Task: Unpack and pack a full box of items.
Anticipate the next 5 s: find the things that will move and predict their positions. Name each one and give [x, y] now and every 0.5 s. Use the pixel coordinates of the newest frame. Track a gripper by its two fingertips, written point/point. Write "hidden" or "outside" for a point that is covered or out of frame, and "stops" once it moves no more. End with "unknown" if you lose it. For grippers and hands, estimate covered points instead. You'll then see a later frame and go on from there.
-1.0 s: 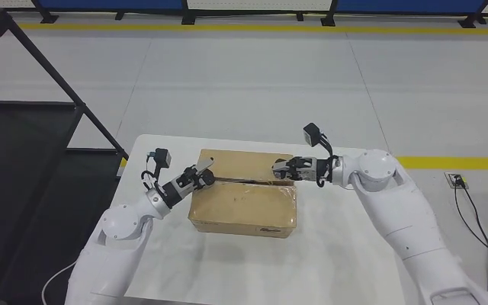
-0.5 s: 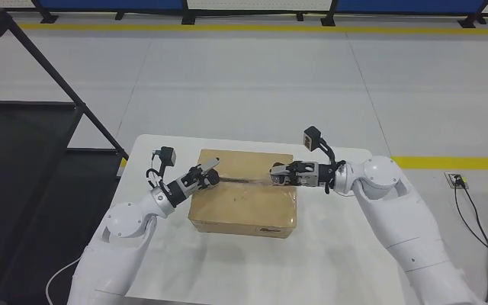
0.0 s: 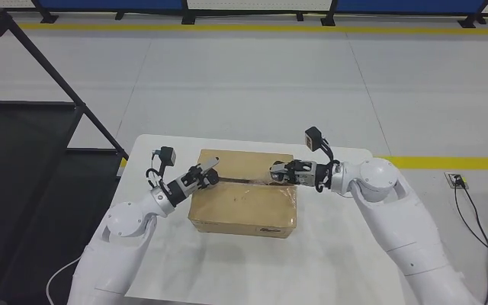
robot's left gripper: [214, 174]/[216, 158] [217, 174]/[220, 158] [216, 172]/[219, 155] [215, 171]/[217, 154] [215, 172]/[217, 154] [215, 173]/[218, 155] [216, 173]/[218, 156] [216, 174]/[218, 157] [206, 169]/[203, 151] [171, 169]/[154, 152] [154, 177]/[132, 161]
robot's right gripper: [269, 168]/[269, 168] [272, 170]/[272, 171] [274, 167]/[274, 167] [275, 171]/[275, 171] [274, 163]/[278, 176] [287, 149]/[287, 162] [259, 177]/[259, 177] [259, 180]/[259, 180] [253, 180]/[254, 180] [243, 179]/[243, 179] [225, 178]/[225, 179]

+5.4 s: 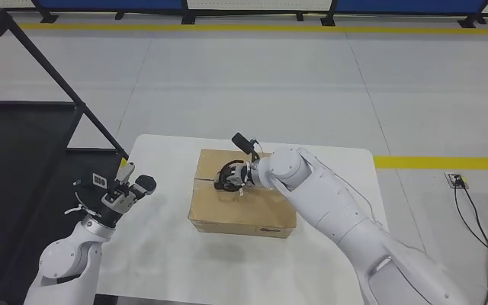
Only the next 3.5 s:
robot's left gripper: [152, 180]/[129, 164] [154, 180]/[132, 163] [158, 179]/[138, 162] [166, 177]/[147, 161] [169, 175]/[151, 158] [169, 174]/[151, 158] [170, 174]/[152, 157] [162, 173]/[143, 154]
robot's right gripper: [212, 179]/[213, 179] [210, 181]/[210, 181] [220, 179]/[220, 179] [236, 179]/[236, 179] [255, 181]/[256, 182] [272, 181]/[272, 181] [286, 181]/[286, 182] [307, 165]/[310, 180]

